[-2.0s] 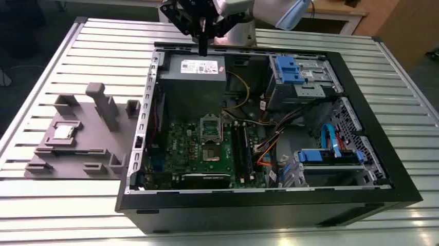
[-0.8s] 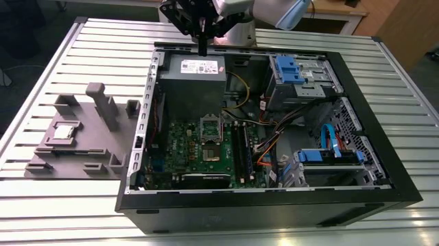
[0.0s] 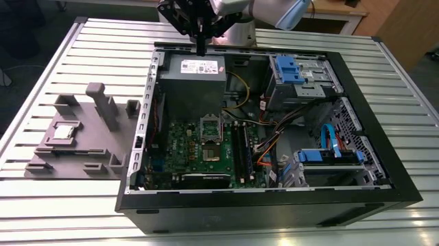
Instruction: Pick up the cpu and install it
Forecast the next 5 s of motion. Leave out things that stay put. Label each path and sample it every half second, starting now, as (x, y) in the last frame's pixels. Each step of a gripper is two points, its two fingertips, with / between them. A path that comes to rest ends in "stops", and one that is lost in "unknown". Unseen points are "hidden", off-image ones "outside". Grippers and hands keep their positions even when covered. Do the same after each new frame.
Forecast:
gripper: (202, 56)/(202, 56) (200, 56)/(200, 56) (199, 56)/(199, 56) (197, 56)/(197, 56) (196, 56)/(196, 56) (196, 56)/(196, 56) (195, 56)/(195, 56) (194, 56)/(194, 56) (194, 56)/(194, 56) (192, 56)/(192, 56) (189, 56)/(189, 56)

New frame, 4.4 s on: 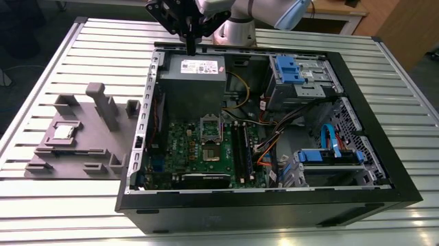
gripper: (193, 56)/(193, 56) (190, 56)/(190, 56) (187, 56)/(186, 56) (184, 56)/(183, 56) (181, 56)/(180, 56) (178, 56)/(178, 56) (178, 56)/(178, 56) (178, 56)/(178, 56) (177, 56)/(176, 56) stops

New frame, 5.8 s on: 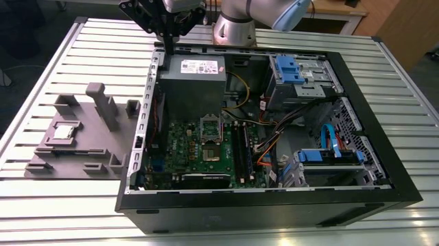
gripper: (172, 56)/(172, 56) (171, 56)/(171, 55) (170, 55)/(170, 55) (168, 55)/(168, 55) (166, 55)/(166, 55) (164, 55)/(164, 55) (163, 55)/(163, 55) (162, 55)/(162, 55) stops

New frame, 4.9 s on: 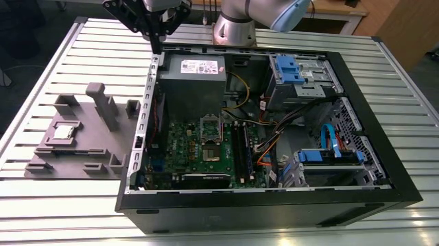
gripper: (160, 55)/(159, 55) (156, 55)/(156, 55) (153, 55)/(153, 55) (150, 55)/(150, 55) (147, 55)/(147, 55) (142, 55)/(142, 55) (138, 55)/(138, 55) (133, 55)/(133, 55) (128, 55)/(128, 55) (123, 55)/(123, 55) (119, 55)/(119, 55)

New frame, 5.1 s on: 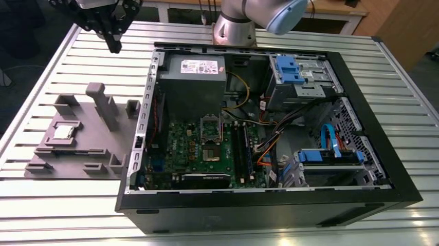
gripper: (118, 55)/(118, 55) (113, 55)/(113, 55) (107, 56)/(107, 56) (102, 56)/(102, 56) (97, 56)/(97, 56) (93, 57)/(93, 57) (91, 57)/(91, 57) (89, 57)/(89, 57) (86, 58)/(86, 58) (84, 60)/(84, 60) (83, 60)/(83, 60)

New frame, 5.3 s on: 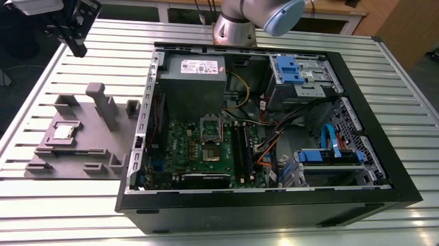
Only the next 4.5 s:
gripper: (83, 60)/(83, 60) (83, 61)/(83, 61) (82, 64)/(82, 64) (81, 69)/(81, 69) (80, 74)/(80, 74) (78, 79)/(78, 79) (75, 84)/(75, 84) (71, 88)/(71, 88) (68, 92)/(67, 92) (64, 96)/(64, 96)

